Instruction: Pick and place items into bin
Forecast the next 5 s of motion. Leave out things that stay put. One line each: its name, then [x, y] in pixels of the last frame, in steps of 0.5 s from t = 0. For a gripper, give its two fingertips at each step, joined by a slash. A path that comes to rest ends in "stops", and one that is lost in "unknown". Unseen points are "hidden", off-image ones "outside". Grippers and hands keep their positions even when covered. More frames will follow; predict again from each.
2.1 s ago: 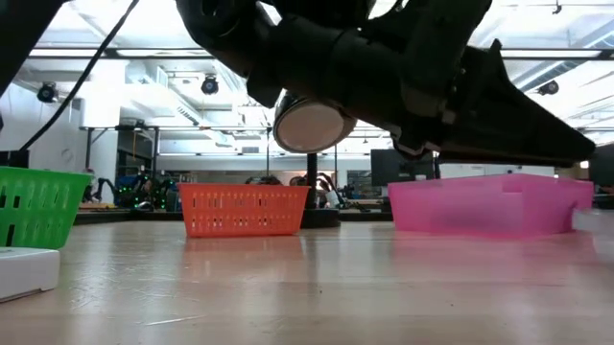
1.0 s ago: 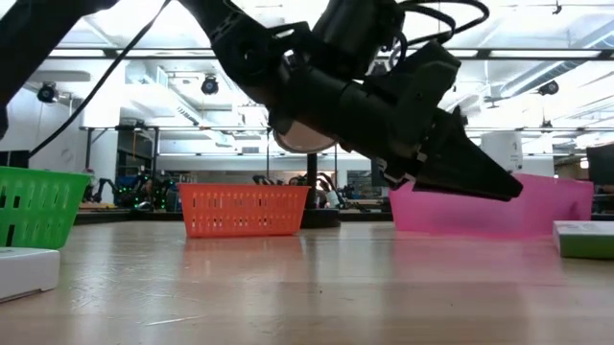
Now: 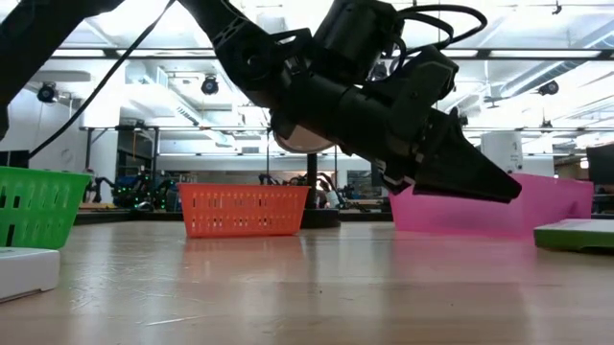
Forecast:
flat white box with green side: [589, 237] [589, 237] [589, 237] [589, 237] [592, 237] [595, 239] [591, 239] [589, 239] [581, 238] [568, 239] [555, 243]
robot's left gripper: [518, 161]/[524, 156] [510, 163]/[515, 162] [508, 167]/[521, 169] [513, 180]/[535, 175] [551, 180]/[578, 172] [546, 151]/[566, 185] [556, 128]/[552, 178] [551, 132]/[546, 180] [565, 149]/[550, 201] [601, 182]/[594, 236] [605, 101]/[612, 144]

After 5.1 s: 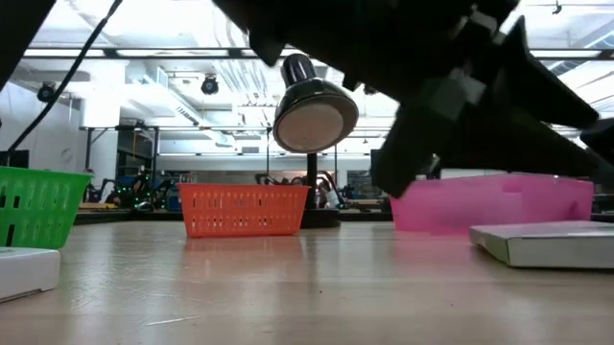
flat white box with green side: [553, 243] [552, 243] [549, 243] [499, 241] [483, 240] [483, 240] [478, 239] [462, 234] [469, 214] [471, 192] [438, 160]
robot's left gripper: [599, 77]/[606, 116] [551, 128]/[566, 150] [532, 119]/[558, 140] [512, 177]/[527, 212] [485, 188]/[497, 229] [484, 190]/[496, 231] [485, 190]/[498, 231] [486, 187]/[497, 230] [485, 184]/[494, 224] [493, 164]/[501, 185] [480, 128]/[482, 132]
robot's right gripper: outside outside outside [567, 235]/[567, 235] [521, 211]/[521, 211] [487, 211]/[487, 211] [515, 245]/[515, 245] [520, 253]/[520, 253] [532, 257]/[532, 257] [541, 255]/[541, 255] [545, 191]/[545, 191]

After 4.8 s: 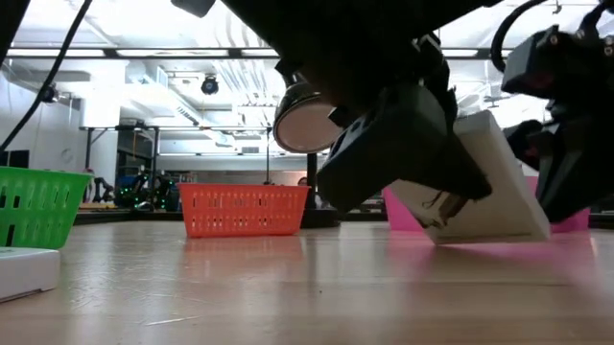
flat white box with green side: [462, 180] [411, 138] [355, 108] [292, 106] [250, 118] [251, 157] [253, 171] [252, 165] [251, 170] stops
robot's left gripper: [486, 136]/[493, 152] [452, 111]/[453, 116] [373, 77]/[373, 81] [286, 71]/[285, 74] [258, 99]/[256, 103] [257, 140]/[255, 144] [259, 140]/[257, 144] [260, 139]/[257, 144] [267, 127]/[259, 144] [276, 112]/[269, 130] [281, 96]/[275, 113]
robot's right gripper: [540, 229]/[540, 229] [566, 165]/[566, 165] [573, 178]/[573, 178] [575, 187]/[575, 187] stops

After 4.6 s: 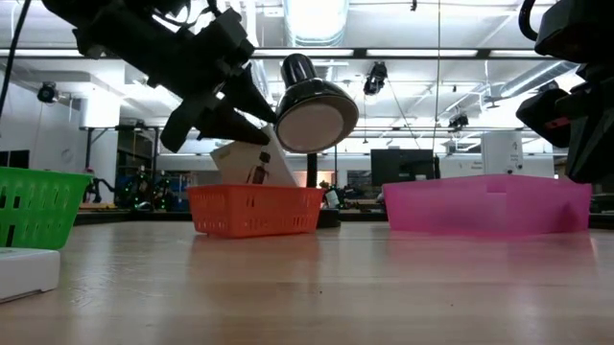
flat white box with green side: [254, 172] [253, 174] [252, 177] [252, 179] [252, 180] [252, 181] stops
robot's left gripper: [278, 109]/[272, 126] [283, 90]/[278, 105] [283, 89]/[282, 97] [278, 96]/[272, 86] [278, 147]/[275, 147] [279, 158]/[279, 158] [299, 108]/[299, 108] outside outside outside outside
robot's right gripper: [575, 186]/[575, 186] [575, 186]/[575, 186] [575, 186]/[575, 186] [575, 186]/[575, 186] [575, 187]/[575, 187] [577, 192]/[577, 192] [578, 193]/[578, 193] [578, 193]/[577, 193] [548, 159]/[548, 159] [534, 14]/[534, 14] [374, 57]/[374, 57]

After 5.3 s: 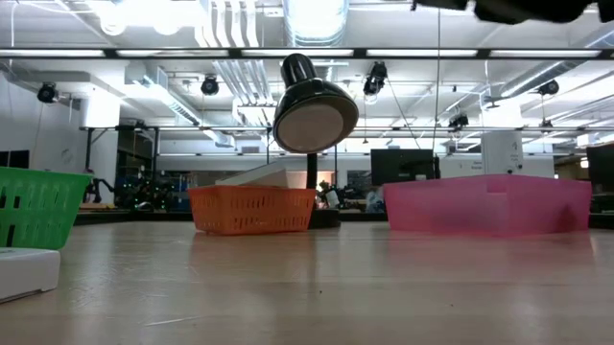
flat white printed box: [15, 273] [15, 273] [15, 273] [19, 274] [28, 276] [42, 281] [65, 288] [98, 294] [113, 294] [78, 286] [55, 274]
green plastic basket: [27, 210] [27, 210] [27, 210] [31, 209] [38, 209] [41, 209] [46, 208] [51, 208] stops
robot's right gripper: outside [358, 35]/[358, 34] outside [111, 178]/[101, 161] [81, 179]/[43, 105] [102, 201]/[58, 126] [189, 288]/[130, 224] [254, 333]/[185, 275] outside/[199, 298] [188, 291]/[130, 224] [140, 224]/[106, 168]

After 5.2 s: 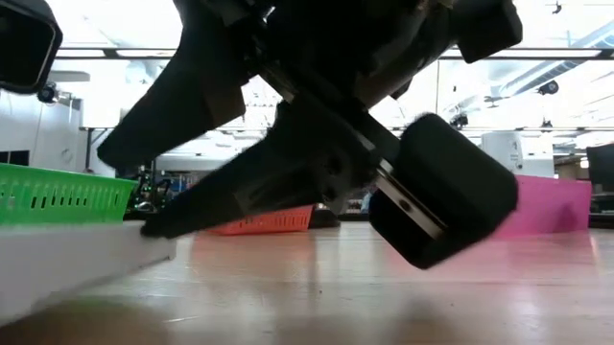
flat white printed box: [50, 267] [38, 286] [38, 286] [38, 286] [38, 286] [67, 292] [75, 292] [79, 292] [79, 292] [79, 292] [86, 286]
robot's right gripper: [139, 214]/[106, 160] [149, 210]/[121, 161] [165, 226]/[136, 179] [206, 264]/[173, 223] [226, 291]/[172, 240] [180, 289]/[112, 210] [230, 326]/[152, 253] [229, 327]/[152, 255] [228, 327]/[154, 256] [229, 328]/[157, 259] [238, 326]/[172, 263]

